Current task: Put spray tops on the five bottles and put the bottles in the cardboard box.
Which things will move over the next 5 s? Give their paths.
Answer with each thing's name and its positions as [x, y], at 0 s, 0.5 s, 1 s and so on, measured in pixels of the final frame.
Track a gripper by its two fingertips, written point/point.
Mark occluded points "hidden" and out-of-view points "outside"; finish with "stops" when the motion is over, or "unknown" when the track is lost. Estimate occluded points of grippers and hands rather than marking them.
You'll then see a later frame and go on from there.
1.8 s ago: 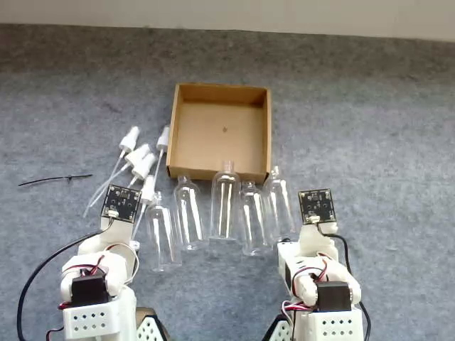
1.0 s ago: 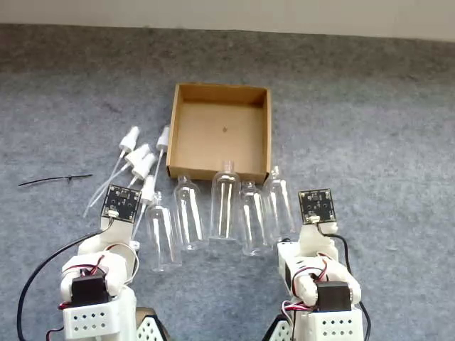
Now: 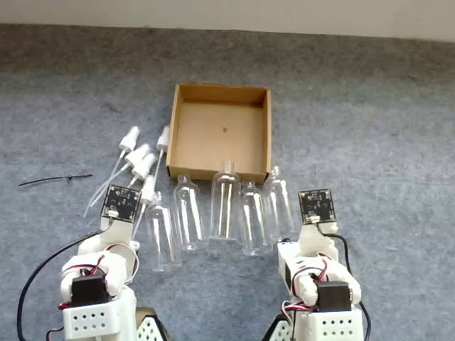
clear plastic bottle: [279, 206] [281, 203] [286, 197] [287, 196] [287, 196] [287, 196] [286, 198] [321, 205] [317, 208] [315, 210] [314, 210]
right gripper: [289, 237]/[298, 237] [293, 236]/[301, 235] [301, 234]/[309, 233] [306, 223]/[314, 222] [288, 206]/[296, 205] [267, 200]/[275, 198] [269, 199]/[277, 197] [310, 202]/[318, 201] [301, 200]/[313, 198] [288, 194]/[312, 189] [284, 193]/[319, 182]

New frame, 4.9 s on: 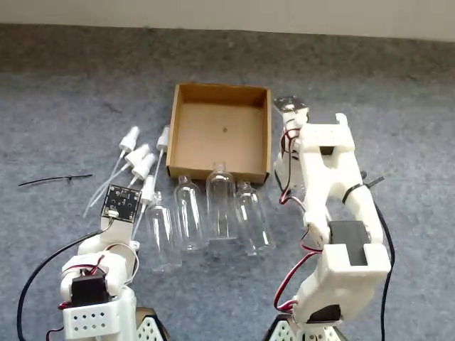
clear plastic bottle: [314, 210] [313, 212] [310, 214] [308, 215] hidden [299, 221] [299, 222] [299, 222] [299, 222] [299, 222] [281, 197]
white spray top with tube: [122, 153] [122, 153] [122, 153] [122, 153] [122, 153] [122, 153] [122, 153] [119, 149] [113, 144] [107, 138] [97, 124]
left gripper: [116, 228]/[123, 229] [116, 228]/[123, 229] [116, 228]/[123, 229] [115, 228]/[122, 230] [105, 223]/[111, 227] [75, 181]/[83, 184] [89, 138]/[106, 145] [105, 122]/[126, 131] [106, 120]/[122, 127] [106, 118]/[119, 123] [94, 101]/[112, 106]
right gripper: [282, 192]/[319, 182] [289, 196]/[320, 183] [288, 201]/[317, 189] [291, 197]/[320, 187] [294, 184]/[327, 178] [284, 200]/[317, 193] [283, 210]/[315, 203] [283, 211]/[315, 203] [283, 211]/[315, 203] [283, 211]/[315, 203] [261, 178]/[294, 170]

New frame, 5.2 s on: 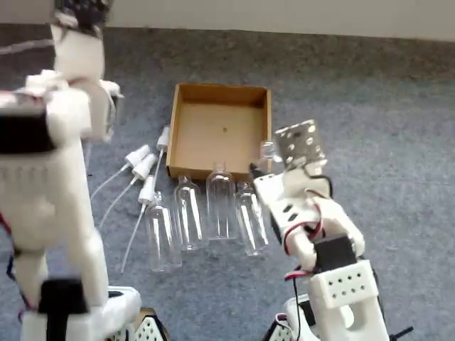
clear plastic bottle: [274, 188] [265, 194] [256, 200] [256, 200] [256, 200] [256, 200] [255, 201] [256, 200] [256, 200] [257, 197] [261, 188]
white spray top with tube: [92, 118] [188, 106] [283, 94] [281, 96] [288, 98] [265, 107] [254, 153] [249, 161] [250, 161] [252, 158] [258, 149]
left gripper: [90, 94]/[109, 99] [192, 78]/[214, 86] [294, 61]/[319, 74] [290, 65]/[314, 77] [293, 70]/[315, 82] [264, 82]/[286, 91] [249, 131]/[268, 139] [229, 126]/[272, 146] [220, 114]/[254, 127] [222, 127]/[241, 135] [193, 131]/[212, 138]
right gripper: [252, 165]/[285, 156] [242, 172]/[275, 162] [232, 179]/[265, 168] [232, 179]/[265, 168] [232, 179]/[265, 168] [232, 179]/[264, 167] [230, 180]/[263, 168] [232, 179]/[264, 167] [232, 178]/[264, 167] [235, 174]/[266, 163] [240, 165]/[272, 154]

